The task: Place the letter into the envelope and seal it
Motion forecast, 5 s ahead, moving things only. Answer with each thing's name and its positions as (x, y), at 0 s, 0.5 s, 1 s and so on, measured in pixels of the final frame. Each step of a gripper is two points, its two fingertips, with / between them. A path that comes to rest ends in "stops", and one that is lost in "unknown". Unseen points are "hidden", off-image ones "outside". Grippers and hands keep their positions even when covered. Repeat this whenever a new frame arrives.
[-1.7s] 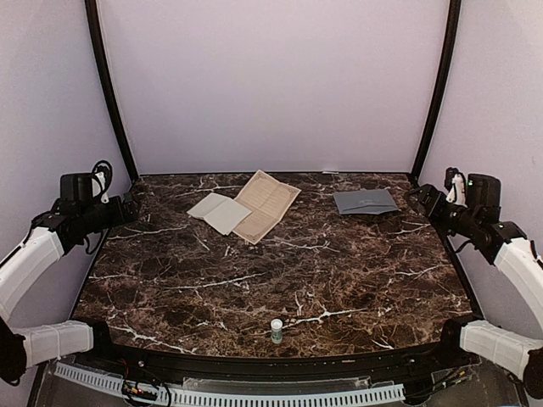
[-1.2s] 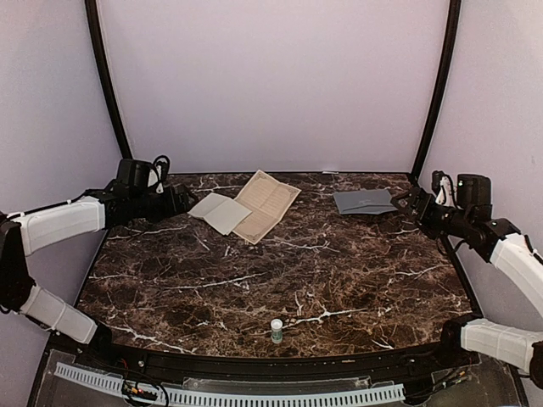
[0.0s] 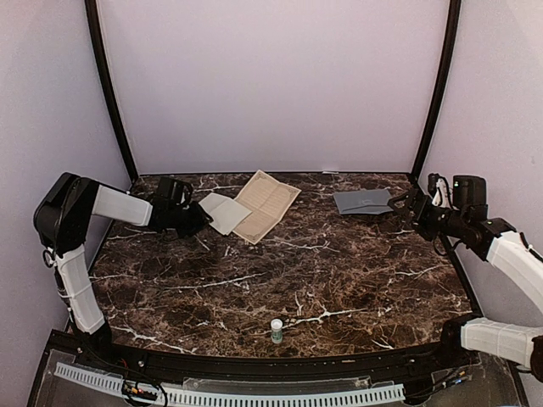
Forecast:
cream folded letter: (219, 212) (219, 212) (221, 211) (223, 210) (224, 207) (226, 203) (226, 207) (235, 249) (246, 271) (260, 266) (263, 266)
robot's left gripper: (204, 226)/(212, 220) (203, 222)/(210, 216) (203, 219)/(210, 213) (206, 218)/(211, 212) (209, 215)/(214, 210) (212, 203)/(213, 203) (200, 174)/(200, 174) (213, 234)/(213, 234) (226, 252)/(226, 252) (239, 248)/(240, 248) (244, 248)/(244, 248)
robot's right gripper: (390, 203)/(407, 220) (389, 203)/(407, 220) (389, 204)/(407, 221) (388, 208)/(407, 224) (387, 210)/(405, 226) (388, 206)/(406, 223) (381, 208)/(396, 221) (325, 245)/(341, 246) (254, 276)/(286, 268) (244, 287)/(278, 277) (244, 291)/(279, 281)

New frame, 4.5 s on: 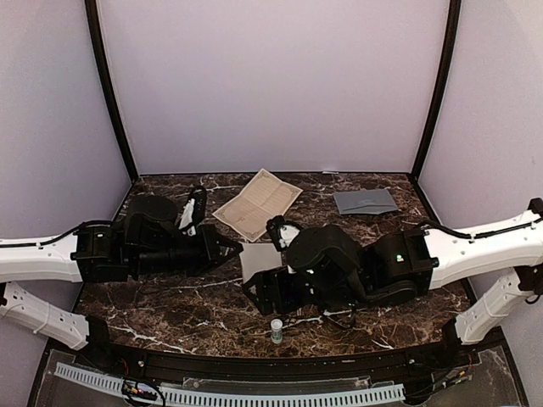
cream folded letter: (261, 265) (263, 266) (265, 267) (264, 264) (263, 258) (261, 247) (263, 244) (256, 244) (260, 248) (255, 246) (251, 229)
robot's left gripper: (240, 248)/(241, 247) (244, 248)/(244, 248) (245, 250)/(246, 250) (245, 250)/(245, 250) (247, 254)/(249, 253) (200, 244)/(218, 228) (247, 248)/(269, 241) (248, 244)/(271, 241) (246, 248)/(251, 248) (226, 241)/(227, 241) (219, 224)/(219, 224)
robot's right gripper: (244, 288)/(278, 278) (243, 290)/(279, 281) (252, 291)/(280, 284) (259, 288)/(280, 283) (271, 278)/(272, 278) (279, 265)/(279, 265) (274, 256)/(274, 256) (269, 258)/(269, 258) (272, 260)/(272, 260) (293, 263)/(314, 264) (302, 258)/(324, 266)

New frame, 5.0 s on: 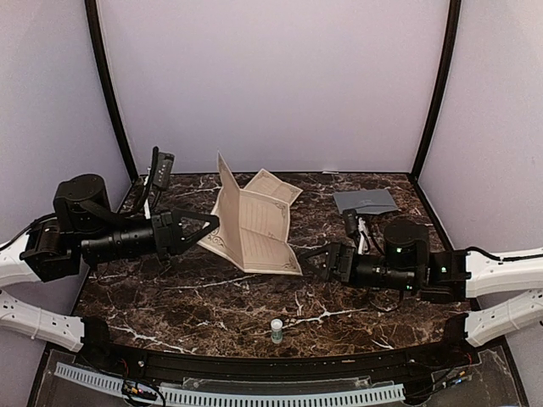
cream folded letter: (250, 227) (262, 224) (272, 230) (284, 241) (296, 249) (286, 244) (285, 243) (286, 243) (276, 253) (274, 249) (272, 248)
robot's left gripper: (218, 222)/(219, 222) (220, 219)/(220, 220) (218, 220)/(218, 220) (219, 222)/(221, 228) (204, 224)/(222, 221) (213, 243)/(230, 239) (226, 247)/(232, 244) (228, 245)/(233, 242) (230, 245)/(230, 245) (222, 242)/(222, 242) (220, 239)/(221, 239)
robot's right gripper: (300, 259)/(320, 266) (296, 246)/(305, 254) (306, 237)/(308, 245) (316, 241)/(316, 241) (320, 245)/(320, 245) (321, 243)/(321, 243) (324, 241)/(324, 241) (325, 241)/(325, 241) (324, 243)/(322, 244) (354, 205)/(366, 218) (360, 235)/(377, 248)

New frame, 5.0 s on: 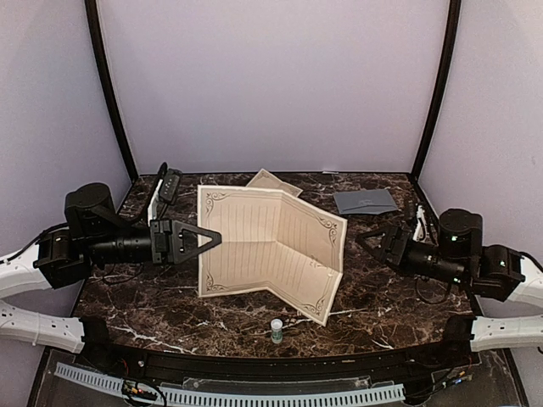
cream folded letter: (271, 248) (273, 246) (251, 253) (250, 253) (250, 253) (253, 258) (253, 262) (253, 268) (250, 271) (241, 266) (237, 261)
robot's left gripper: (220, 239)/(221, 239) (221, 237)/(221, 237) (229, 244)/(229, 244) (230, 244)/(229, 244) (230, 247)/(230, 247) (212, 240)/(204, 242) (218, 257)/(216, 257) (224, 265)/(223, 264) (220, 263)/(219, 262) (209, 260)/(209, 260) (205, 254)/(205, 254)
robot's right gripper: (357, 237)/(374, 249) (310, 263)/(324, 261) (275, 260)/(286, 252) (277, 257)/(276, 251) (275, 258)/(275, 258) (277, 262)/(277, 262) (277, 268)/(277, 268) (275, 267)/(275, 267) (272, 272)/(272, 272) (276, 271)/(275, 266) (272, 279)/(272, 274)

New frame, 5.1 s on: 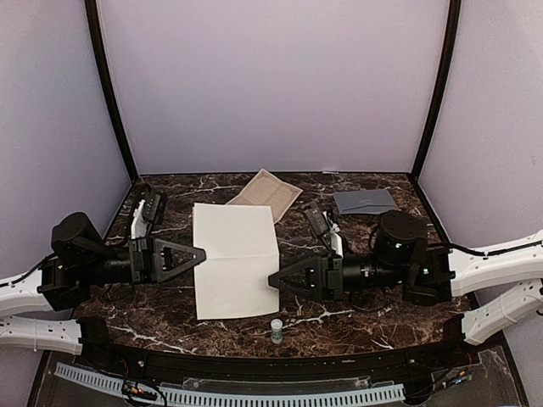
cream folded letter: (237, 260) (240, 280) (243, 301) (244, 302) (245, 303) (246, 307) (246, 308) (244, 308) (241, 308) (237, 309) (236, 311)
robot's left gripper: (205, 254)/(205, 254) (207, 255)/(205, 254) (209, 229)/(219, 233) (235, 257)/(240, 266) (247, 268)/(250, 276) (249, 275)/(251, 281) (250, 279)/(252, 284) (250, 281)/(251, 283) (250, 280)/(250, 280) (240, 278)/(240, 279) (244, 290)/(244, 291)
robot's right gripper: (270, 282)/(270, 277) (267, 286)/(267, 286) (269, 300)/(269, 300) (269, 303)/(269, 303) (270, 302)/(270, 302) (270, 302)/(270, 301) (269, 303)/(269, 303) (269, 303)/(269, 303) (270, 304)/(274, 296) (302, 276)/(303, 261) (262, 282)/(265, 262)

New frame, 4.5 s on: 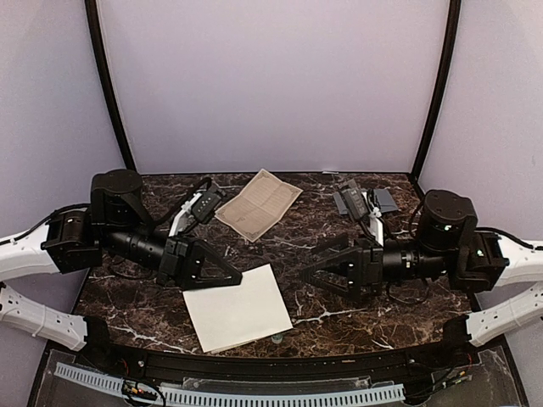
cream folded letter: (237, 309) (236, 311) (236, 313) (238, 310) (242, 302) (245, 295) (245, 294) (248, 283) (256, 265) (267, 245) (278, 226)
robot's left gripper: (240, 279)/(240, 280) (244, 291)/(243, 291) (242, 286)/(242, 286) (241, 281)/(241, 282) (239, 275)/(237, 283) (229, 270)/(227, 275) (229, 278)/(229, 279) (233, 268)/(233, 269) (235, 258)/(233, 265) (237, 255)/(234, 259) (246, 243)/(243, 244)
robot's right gripper: (300, 275)/(301, 259) (261, 285)/(263, 266) (268, 302)/(266, 288) (264, 304)/(263, 301) (269, 294)/(269, 294) (273, 288)/(273, 288) (273, 286)/(273, 286) (277, 294)/(277, 286) (276, 287)/(276, 287) (294, 257)/(294, 257) (295, 246)/(295, 246)

